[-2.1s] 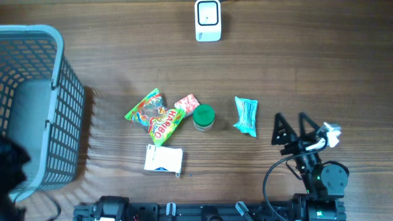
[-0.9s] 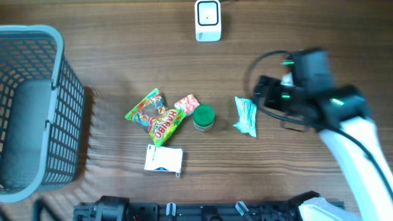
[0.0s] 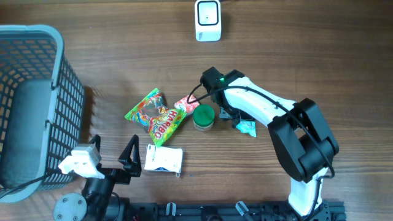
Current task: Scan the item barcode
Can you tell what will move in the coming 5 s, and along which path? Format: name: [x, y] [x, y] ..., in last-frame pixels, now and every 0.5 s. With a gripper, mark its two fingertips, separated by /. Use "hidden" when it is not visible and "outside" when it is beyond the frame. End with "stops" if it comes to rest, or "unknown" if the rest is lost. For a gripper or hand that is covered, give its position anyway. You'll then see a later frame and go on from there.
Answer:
teal packet: [246, 116] [236, 94] [228, 83] [222, 88] [213, 92] [198, 87] [213, 27] [204, 10] hidden [388, 103] [388, 103]
robot's left gripper: [101, 135]/[135, 136] [101, 134]/[135, 135] [103, 133]/[133, 126] [117, 122]/[149, 127] stops
robot's right gripper: [237, 115]/[252, 116] [241, 88]/[244, 89] [227, 80]/[229, 81] [217, 79]/[218, 80] [206, 91]/[206, 93] [196, 89]/[196, 91] outside [202, 1]/[204, 1] [357, 2]/[360, 3] [391, 83]/outside [257, 53]/[279, 76]

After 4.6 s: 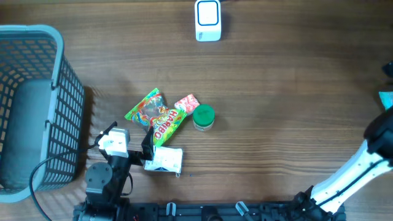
jar with green lid: [203, 117] [203, 117] [203, 117] [203, 117] [207, 119] [227, 105] [242, 93] [241, 94] [241, 96] [242, 101] [240, 104]
robot's right gripper: outside [224, 70]/[247, 93] [200, 99]/[208, 128] [199, 102]/[204, 130] [201, 114]/[212, 128] [226, 92]/[255, 95] [231, 84]/[261, 86] [230, 92]/[252, 93] [231, 93]/[250, 95] [231, 97]/[250, 99] [228, 110]/[248, 113]

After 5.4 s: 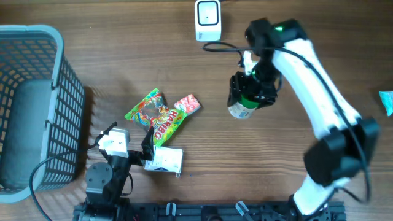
jar with green lid: [244, 105] hidden hidden [210, 9] [209, 10] [331, 47] [372, 66] [381, 76] stops
small pink packet: [187, 105] [187, 105] [187, 105] [187, 105] [187, 105] [187, 105] [187, 105] [189, 104] [196, 96] [203, 89] [190, 84]
robot's right gripper: [230, 105]/[251, 108] [239, 39]/[262, 40] [208, 3]/[228, 2] outside [198, 2]/[217, 0] [329, 14]/[348, 25] [377, 66]/outside [338, 43]/[346, 48] [189, 106]/[210, 103] [194, 107]/[195, 107] [195, 81]/[195, 80]

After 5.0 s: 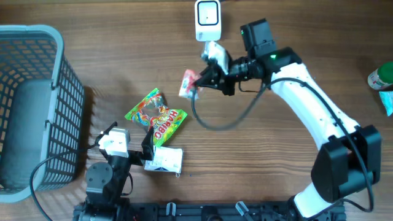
small pink packet: [190, 84] [179, 89] [199, 50] [199, 19] [216, 10] [314, 65] [373, 105] [374, 113] [375, 118] stops
green Haribo bag: [156, 117] [156, 117] [156, 117] [156, 117] [156, 117] [156, 117] [156, 117] [156, 117] [158, 118] [184, 110] [218, 95]
robot's right gripper: [195, 81]/[195, 80] [183, 87]/[183, 86] [206, 59]/[206, 60] [196, 5]/[195, 6] [202, 18]/[202, 19] [337, 71]/[337, 73] [387, 72]/[387, 104] [181, 87]/[202, 80] [162, 115]/[179, 110] [227, 98]/[228, 98] [206, 86]/[232, 76]

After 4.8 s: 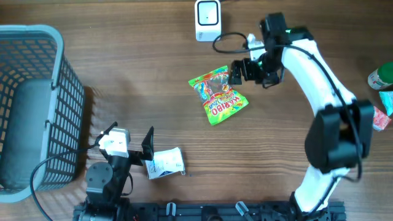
green Haribo bag: [218, 95] [218, 95] [206, 93] [195, 90] [181, 78] [191, 85] [207, 98] [214, 106] [199, 35] [201, 19] [201, 14]
robot's right gripper: [229, 82]/[255, 82] [205, 94]/[230, 83] [215, 97]/[216, 97] [189, 92]/[190, 93] [172, 70]/[172, 71] [192, 91]/[192, 92] [192, 100]/[192, 101] [210, 106]/[210, 107] [191, 35]/[192, 36] [197, 11]/[197, 12] [200, 3]/[200, 4]

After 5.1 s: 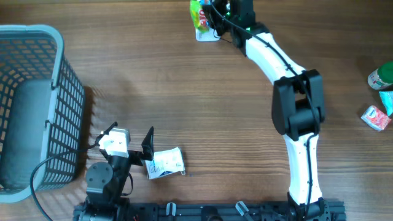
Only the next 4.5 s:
green Haribo bag: [200, 14] [257, 35] [314, 56] [348, 69] stops
white and blue packet: [165, 163] [165, 163] [165, 163] [165, 163] [165, 163] [165, 163] [165, 163] [175, 146] [186, 129] [195, 115]
robot's right gripper: [203, 9]/[204, 10] [343, 44]/[344, 45] [327, 12]/[351, 33] [200, 98]/[219, 90] [169, 139]/[176, 136] [177, 155]/[183, 136] [175, 158]/[176, 146] [202, 120]/[202, 119] [188, 112]/[206, 95] [186, 123]/[202, 103]

